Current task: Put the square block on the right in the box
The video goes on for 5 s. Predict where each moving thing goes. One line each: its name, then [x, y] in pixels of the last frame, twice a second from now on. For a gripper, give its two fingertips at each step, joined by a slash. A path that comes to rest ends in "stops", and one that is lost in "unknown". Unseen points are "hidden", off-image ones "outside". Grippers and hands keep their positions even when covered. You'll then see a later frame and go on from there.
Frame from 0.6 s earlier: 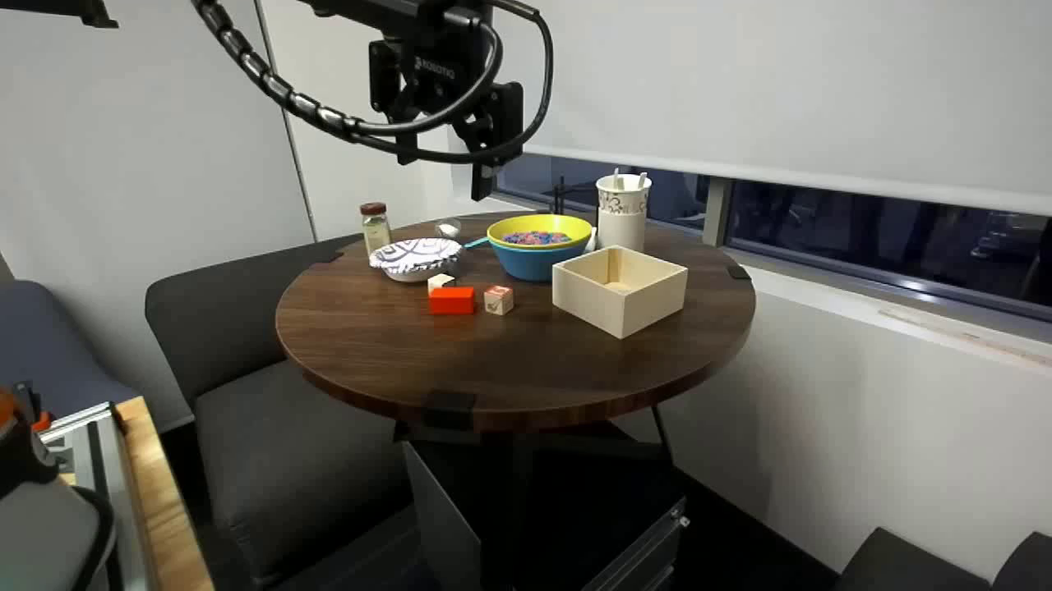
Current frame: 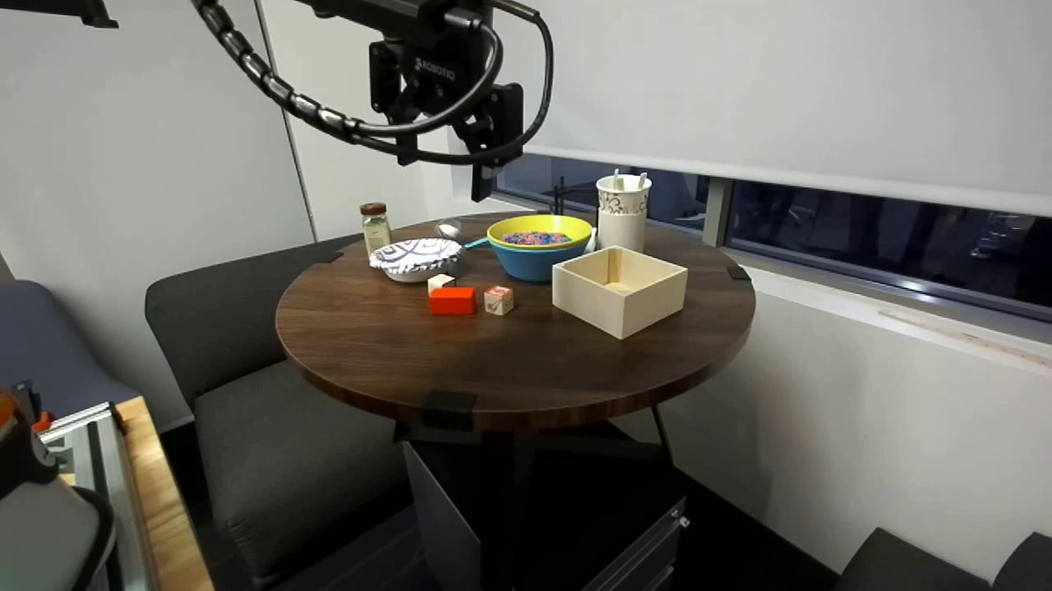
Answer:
wooden alphabet block with red markings: [498, 300] [498, 300] [498, 300] [501, 300] [504, 300] [509, 297] [542, 245] [575, 192] [609, 234] [613, 275] hidden
gripper: [479, 200]/[411, 167] [487, 221]/[425, 193] [488, 293]/[442, 269] [503, 302]/[460, 282] [524, 295]/[482, 279] [515, 310]/[498, 303] [529, 251]/[513, 247] [592, 191]/[576, 188] [629, 249]/[612, 243] [628, 288]/[612, 281] [617, 269]/[579, 257]

